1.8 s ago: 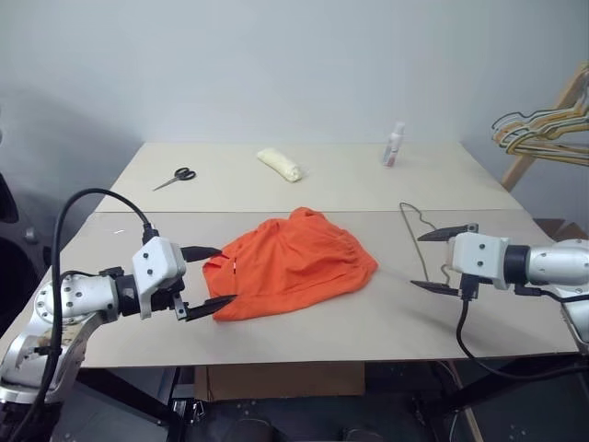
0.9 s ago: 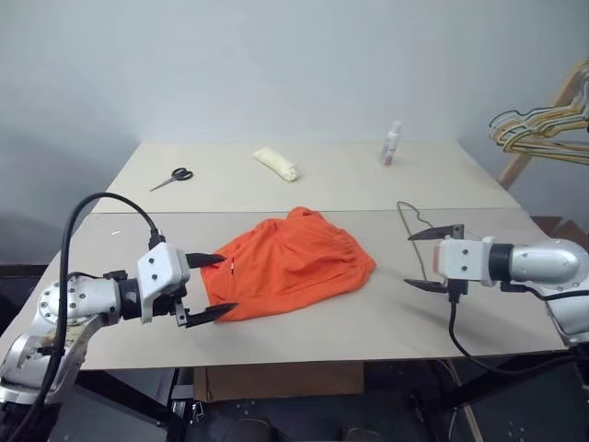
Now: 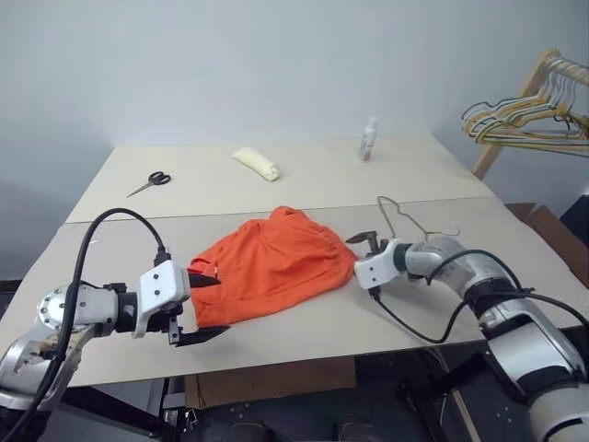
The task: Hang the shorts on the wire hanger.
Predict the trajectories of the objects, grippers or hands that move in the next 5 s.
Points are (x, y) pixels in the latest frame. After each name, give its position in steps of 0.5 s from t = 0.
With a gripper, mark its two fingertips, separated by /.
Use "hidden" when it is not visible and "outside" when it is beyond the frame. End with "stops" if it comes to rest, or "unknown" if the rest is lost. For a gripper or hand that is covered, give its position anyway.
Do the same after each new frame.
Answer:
orange shorts: (272, 266) (269, 265) (264, 265) (262, 264) (261, 272) (266, 258) (262, 97) (271, 222) (273, 280) (274, 289) (274, 290)
left gripper: (222, 282)/(231, 327) (206, 283)/(212, 327) (206, 296)/(206, 338) (210, 308)/(208, 327) (189, 316)/(188, 320) (193, 247)/(192, 251) (107, 2)/(103, 6) (159, 242)/(159, 247) (182, 358)/(182, 364) (190, 336)/(190, 369) (221, 271)/(228, 323)
right gripper: (345, 241)/(355, 271) (344, 255)/(349, 266) (341, 258)/(344, 262) (338, 257)/(340, 260) (347, 280)/(349, 284) (345, 233)/(346, 237) (401, 6)/(403, 11) (366, 208)/(368, 212) (360, 301)/(362, 305) (376, 277)/(378, 304) (398, 247)/(402, 276)

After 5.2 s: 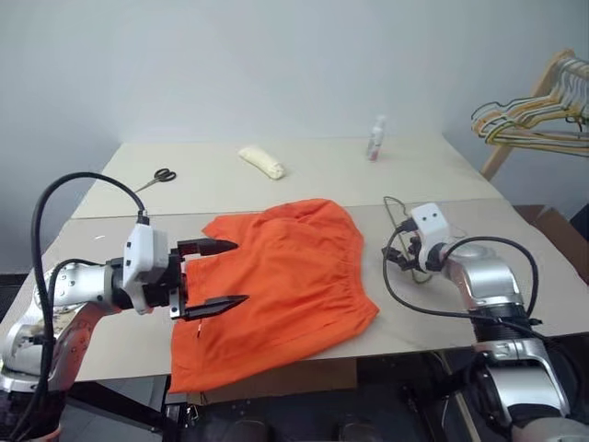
green wire hanger: (416, 238) (404, 235) (402, 236) (402, 233) (390, 152) (321, 138) (293, 151) (292, 154) (247, 133) (253, 135) (255, 134)
left gripper: (239, 245)/(249, 296) (245, 253)/(253, 304) (250, 257)/(257, 309) (253, 242)/(265, 292) (274, 186)/(296, 187) (291, 144)/(297, 144) (278, 136)/(282, 136) (278, 138)/(282, 138) (225, 122)/(228, 123) (228, 127)/(232, 129) (230, 126)/(234, 128)
right gripper: (409, 241)/(414, 262) (410, 254)/(419, 268) (410, 263)/(416, 270) (413, 262)/(418, 267) (392, 205)/(393, 210) (346, 208)/(344, 212) (329, 220)/(328, 224) (339, 221)/(319, 242) (359, 241)/(353, 275) (316, 237)/(312, 264) (308, 244)/(306, 255)

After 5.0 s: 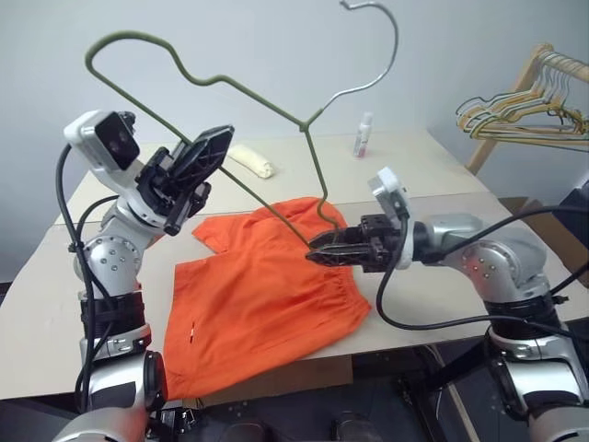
green wire hanger: (255, 134) (273, 124) (387, 208) (414, 279) (405, 291) (401, 282) (403, 259) (420, 275) (407, 277) (383, 265) (366, 248)
left gripper: (230, 126)/(234, 128) (273, 183)/(276, 201) (264, 248)/(268, 289) (271, 261)/(270, 306) (267, 267)/(267, 312) (267, 269)/(267, 313) (267, 270)/(268, 314) (271, 271)/(272, 316) (273, 269)/(274, 314) (274, 269)/(275, 314) (273, 253)/(276, 299)
right gripper: (308, 244)/(306, 255) (305, 239)/(303, 242) (393, 294)/(392, 297) (432, 349)/(432, 353) (429, 364)/(429, 367) (427, 352)/(427, 355) (421, 318)/(421, 321) (438, 338)/(438, 341) (427, 343)/(427, 347) (407, 327)/(407, 331) (394, 307)/(395, 311)

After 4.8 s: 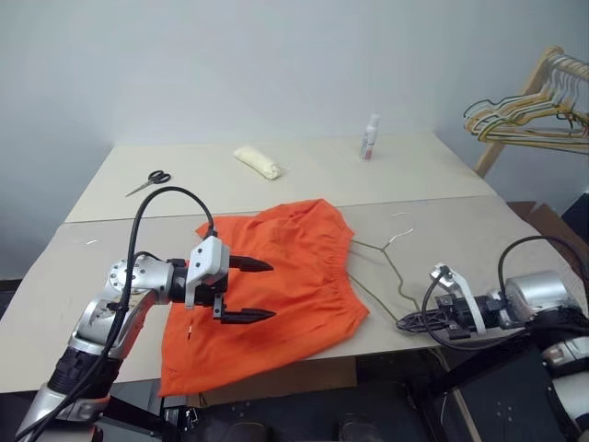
orange shorts: (263, 293) (272, 279) (281, 265) (267, 280) (261, 286) (260, 288) (253, 289) (247, 290) (243, 291) (245, 293) (253, 293)
green wire hanger: (367, 263) (364, 224) (361, 184) (318, 213) (299, 226) (293, 226) (281, 223) (273, 220) (267, 221) (255, 229) (254, 232)
left gripper: (274, 269)/(276, 314) (270, 230)/(276, 278) (266, 191)/(276, 241) (261, 158)/(257, 207) (260, 200)/(249, 236) (253, 212)/(253, 230) (240, 215)/(246, 226) (231, 213)/(237, 224) (224, 215)/(231, 227) (214, 222)/(220, 233) (211, 223)/(217, 233)
right gripper: (396, 322)/(397, 326) (393, 285)/(393, 289) (389, 248)/(389, 251) (369, 250)/(369, 254) (356, 254)/(356, 258) (352, 252)/(352, 257) (377, 256)/(366, 275) (362, 256)/(346, 278) (334, 261)/(328, 268) (339, 265)/(338, 269) (350, 264)/(349, 268)

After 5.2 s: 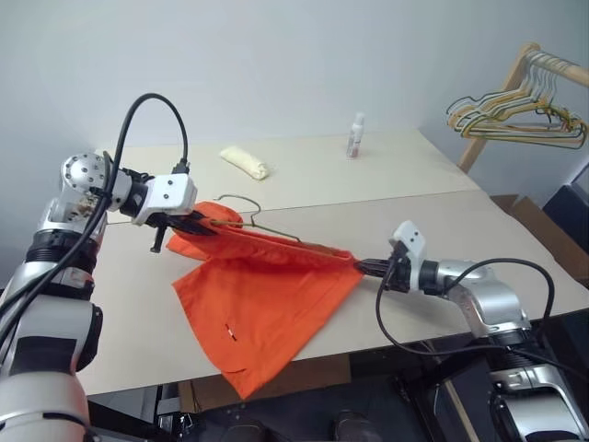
orange shorts: (258, 292) (284, 272) (299, 262) (303, 264) (306, 266) (312, 276) (318, 286) (323, 290) (348, 287) (428, 271) (510, 250)
green wire hanger: (254, 233) (274, 214) (283, 205) (288, 205) (291, 207) (295, 214) (298, 217) (304, 214) (356, 208) (485, 198) hidden
left gripper: (210, 223)/(216, 233) (227, 207)/(229, 213) (236, 199)/(239, 205) (241, 200)/(245, 207) (244, 202)/(249, 210) (249, 206)/(255, 217) (254, 209)/(260, 222) (255, 207)/(260, 222) (238, 160)/(249, 203) (266, 170)/(282, 211) (295, 156)/(317, 195)
right gripper: (355, 263)/(354, 267) (363, 220)/(362, 225) (361, 203)/(360, 212) (358, 208)/(359, 222) (354, 209)/(357, 236) (353, 205)/(352, 243) (350, 210)/(343, 238) (350, 222)/(344, 234) (387, 230)/(385, 235) (496, 225)/(493, 230) (555, 193)/(552, 198)

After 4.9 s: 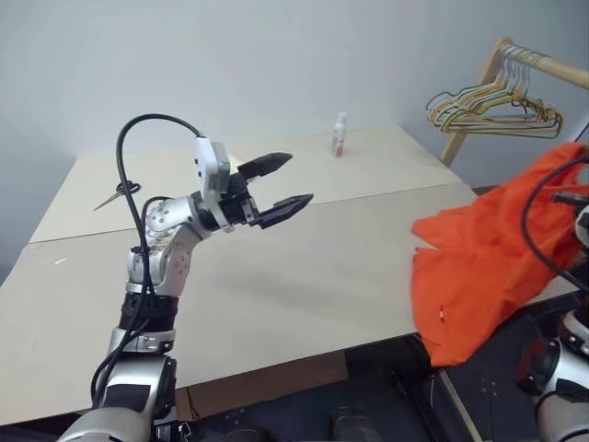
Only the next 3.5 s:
orange shorts: (502, 250) (534, 250) (545, 247) (543, 249) (543, 249) (540, 256) (537, 264) (536, 267)
left gripper: (293, 156)/(314, 195) (303, 157)/(326, 193) (307, 159)/(329, 198) (306, 153)/(325, 195) (309, 163)/(326, 206) (304, 164)/(321, 208) (299, 165)/(316, 209) (292, 167)/(309, 211)

